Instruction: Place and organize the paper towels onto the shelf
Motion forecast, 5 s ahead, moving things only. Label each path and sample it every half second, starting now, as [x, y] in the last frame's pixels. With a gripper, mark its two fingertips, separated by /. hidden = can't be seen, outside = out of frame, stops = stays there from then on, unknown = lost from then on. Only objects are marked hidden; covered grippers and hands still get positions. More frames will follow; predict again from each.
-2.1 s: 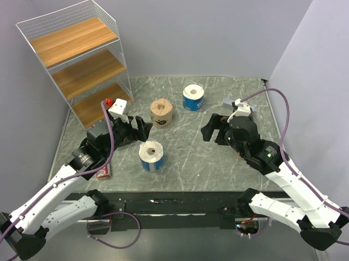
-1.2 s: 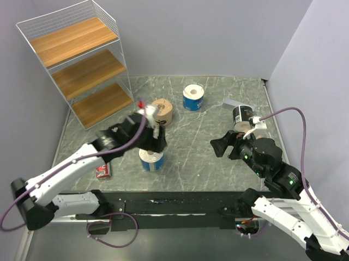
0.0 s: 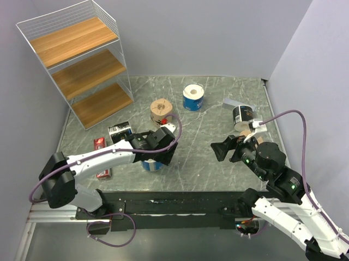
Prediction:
blue-wrapped paper roll: [152, 156] [152, 156] [152, 156] [144, 118] [101, 66] [76, 43] [64, 33] [57, 31] [55, 29] [49, 27] [49, 25]
robot's left gripper: [153, 151]/[168, 158] [152, 152]/[167, 159] [154, 153]/[163, 157] [147, 118]/[158, 122] [100, 60]/[113, 61] [81, 38]/[95, 39] [71, 31]/[85, 32] [64, 30]/[77, 31] [60, 26]/[74, 27] [46, 17]/[66, 17] [67, 26]/[90, 27]

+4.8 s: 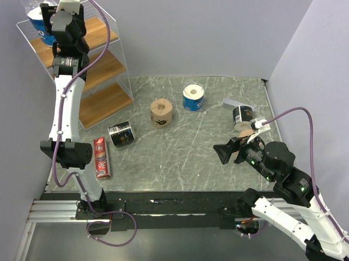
blue-wrapped paper roll: [193, 97] [193, 97] [193, 97] [193, 97] [193, 97] [193, 103] [191, 117] [180, 144] [172, 152] stops
robot's left gripper: [48, 17]/[69, 16] [117, 53]/[141, 60] [135, 106]/[154, 113] [138, 107]/[156, 113] [138, 106]/[156, 113] [138, 106]/[156, 112] [135, 105]/[154, 111] [137, 106]/[156, 112] [155, 118]/[172, 129] [181, 141]/[194, 155] [176, 145]/[190, 158]
robot's right gripper: [213, 144]/[231, 138] [207, 123]/[227, 122] [207, 95]/[222, 100] [196, 86]/[209, 91] [195, 90]/[208, 95] [195, 93]/[203, 97] [194, 114]/[203, 116] [175, 145]/[184, 144] [177, 140]/[194, 136] [210, 149]/[227, 146] [218, 153]/[235, 151]

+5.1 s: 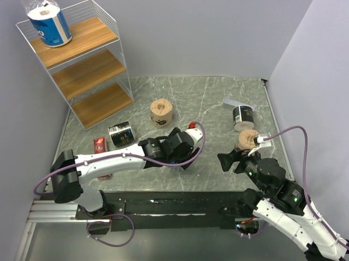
blue-wrapped paper roll: [172, 152] [172, 152] [172, 152] [172, 152] [168, 152] [136, 106] [99, 51] [89, 27] [89, 22] [86, 19] [91, 18]
robot's left gripper: [176, 145]/[190, 158] [172, 146]/[185, 157] [173, 149]/[184, 159] [174, 149]/[184, 159] [173, 151]/[179, 156] [151, 104]/[160, 108] [105, 50]/[116, 53] [98, 27]/[109, 31] [96, 23]/[108, 27] [82, 10]/[103, 16] [79, 18]/[100, 22]
robot's right gripper: [217, 153]/[234, 151] [215, 154]/[233, 153] [214, 154]/[231, 152] [214, 154]/[231, 152] [214, 154]/[231, 152] [217, 152]/[234, 150] [219, 149]/[236, 147] [221, 145]/[238, 143] [224, 144]/[241, 142] stops

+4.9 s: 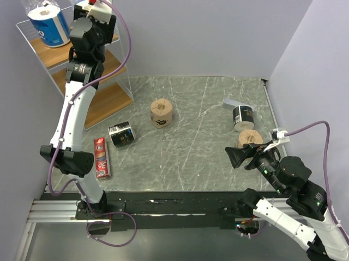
blue-wrapped paper roll: [91, 18] [92, 20] [91, 17] [89, 18] [84, 17] stops
robot's left gripper: [82, 17]/[103, 22] [83, 25]/[101, 28] [100, 22]/[115, 26] [104, 28]/[118, 31] [90, 28]/[104, 30] [87, 27]/[110, 30] [96, 80]/[118, 80] [102, 131]/[120, 125] [106, 138]/[122, 130] [107, 136]/[121, 126] [111, 138]/[124, 128]
robot's right gripper: [225, 146]/[242, 143] [223, 147]/[240, 144] [221, 146]/[237, 143] [219, 143]/[236, 140] [216, 142]/[233, 138] [214, 141]/[231, 137] [202, 147]/[217, 143] [184, 144]/[200, 142] [182, 142]/[196, 140] [178, 139]/[192, 137] [176, 139]/[190, 136]

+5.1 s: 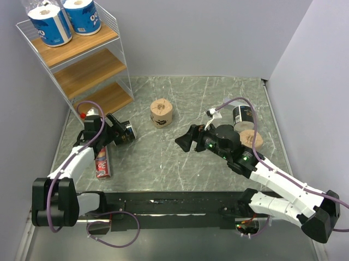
black-wrapped paper roll: [123, 133] [128, 127] [130, 125] [130, 125] [131, 124] [131, 124] [130, 122] [124, 118] [121, 122] [125, 128] [125, 128]
robot's left gripper: [112, 137]/[125, 126] [120, 128]/[132, 120] [123, 126]/[136, 118] [123, 131]/[133, 121] [123, 131]/[133, 121] [125, 131]/[133, 122] [126, 124]/[130, 120] [121, 113]/[127, 110] [121, 121]/[128, 120] [124, 122]/[137, 123] [126, 121]/[139, 122]
robot's right gripper: [176, 139]/[190, 136] [177, 139]/[191, 136] [179, 140]/[193, 137] [180, 140]/[194, 137] [180, 141]/[194, 138] [180, 141]/[194, 138] [179, 141]/[194, 138] [183, 141]/[197, 137] [186, 143]/[199, 139] [187, 143]/[201, 139] [189, 143]/[203, 139]

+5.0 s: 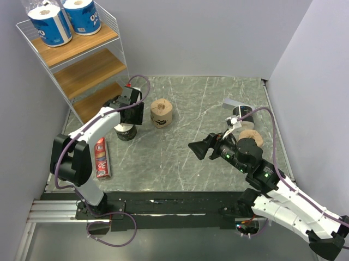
black-wrapped paper roll: [125, 128] [124, 125] [118, 99] [100, 77] [87, 76] [80, 75] [79, 73] [77, 75] [75, 78] stops
robot's left gripper: [126, 121]/[139, 122] [128, 124]/[136, 125] [125, 109]/[132, 111] [105, 79]/[113, 82] [94, 78]/[101, 81] [88, 75]/[95, 78] [87, 73]/[95, 76] [82, 67]/[93, 72] [81, 66]/[90, 69] [82, 64]/[87, 66] [86, 60]/[98, 66]
robot's right gripper: [189, 143]/[203, 139] [189, 144]/[203, 140] [188, 144]/[203, 140] [187, 143]/[202, 140] [188, 143]/[203, 139] [189, 140]/[203, 136] [191, 139]/[206, 136] [192, 140]/[207, 137] stops

